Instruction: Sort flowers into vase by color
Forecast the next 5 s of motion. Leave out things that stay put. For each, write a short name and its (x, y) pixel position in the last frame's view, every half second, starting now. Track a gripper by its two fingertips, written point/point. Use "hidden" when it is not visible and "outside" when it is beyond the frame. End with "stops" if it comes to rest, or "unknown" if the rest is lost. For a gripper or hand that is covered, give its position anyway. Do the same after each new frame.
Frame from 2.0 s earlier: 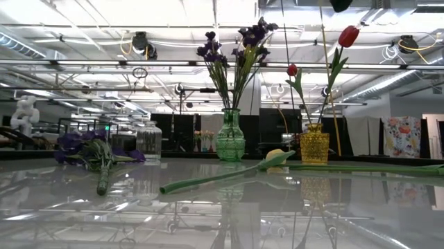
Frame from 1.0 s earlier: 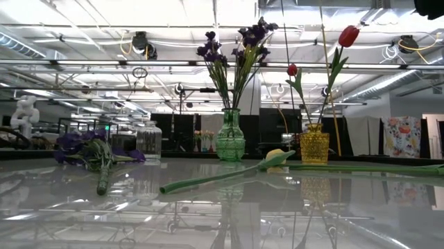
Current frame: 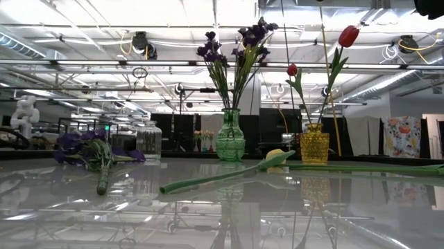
short yellow tulip: hidden hidden hidden hidden hidden (150, 68) (153, 70) (156, 81) (159, 92) (161, 99) (161, 99)
robot's left gripper: outside outside outside (156, 28)/(156, 28) (152, 48)/(152, 48) (151, 65)/(151, 65) (153, 60)/(153, 60) (154, 73)/(154, 73) (159, 87)/(160, 86) (141, 90)/(148, 85) (136, 32)/(137, 15)

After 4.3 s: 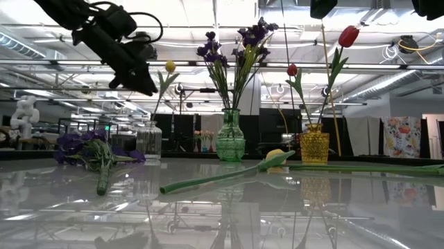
long yellow tulip: (239, 172) (239, 172) (239, 172) (239, 172) (239, 172) (235, 171) (229, 169) (212, 72) (201, 13) hidden hidden
purple flower bunch: (99, 155) (99, 155) (99, 155) (99, 155) (99, 155) (98, 155) (96, 155) (89, 157) (85, 158) stops
robot's left gripper: (151, 93)/(155, 91) (136, 51)/(140, 38) (163, 18)/outside (209, 83)/(220, 70) (255, 128)/(278, 127) (244, 158)/(262, 160) (252, 165)/(253, 166) (218, 76)/(218, 76) outside outside outside

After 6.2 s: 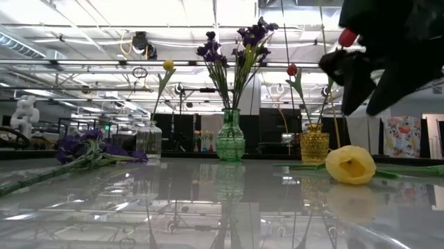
long yellow tulip: (352, 166) (353, 167) (355, 166) (354, 165) (352, 165) (350, 165) (303, 137) (339, 53) (283, 10) (257, 19) (256, 19)
robot's right gripper: (364, 115)/(343, 114) (360, 175)/(340, 169) (348, 171)/(345, 171) (323, 122)/(323, 122) (345, 125)/(338, 124) (362, 174)/(339, 167) (342, 173)/(341, 173) (303, 11)/(303, 11) outside outside outside

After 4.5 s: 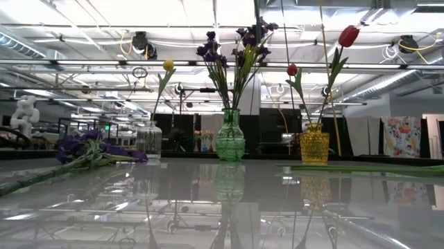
long yellow tulip: (257, 19) (256, 19) (255, 19) hidden (153, 21) (156, 31) (155, 46) (155, 55) (155, 62) (158, 69) (159, 74)
robot's left gripper: outside outside outside outside outside (161, 2)/(161, 2) (160, 47)/(160, 47) (160, 54)/(160, 54) (159, 58)/(159, 58) (163, 73)/(164, 73) (155, 80)/(160, 79)

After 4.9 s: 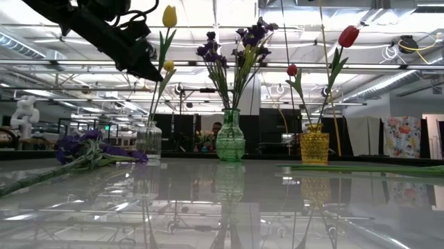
long yellow tulip: (160, 74) (152, 72) (144, 69) (145, 71) (146, 72) (146, 72) (144, 76) (142, 82) stops
robot's left gripper: (158, 79)/(162, 79) (144, 75)/(152, 73) (131, 83)/(144, 78) (122, 74)/(136, 66) (126, 34)/(133, 16) (140, 12)/(140, 4) (135, 16)/(140, 15) (134, 15)/(140, 15) outside outside (115, 15)/outside
robot's right gripper: outside outside outside outside outside outside outside outside outside/(279, 3) (351, 19)/(340, 39) (315, 1)/(305, 22)

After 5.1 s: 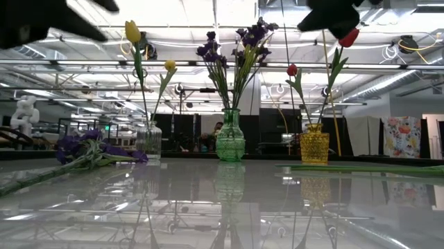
purple flower bunch: (85, 158) (85, 158) (98, 158) (145, 125) (135, 31) hidden hidden hidden (260, 5) (262, 16) (262, 26)
robot's left gripper: (109, 41)/(119, 13) (80, 128)/(100, 115) (87, 163)/(107, 159) (118, 149)/(119, 148) outside outside outside outside outside outside outside
robot's right gripper: (308, 9)/(300, 29) (282, 40)/(282, 55) (279, 42)/(279, 56) (280, 43)/(278, 56) (270, 23)/(268, 39) outside outside outside outside outside (254, 8)/(254, 8)

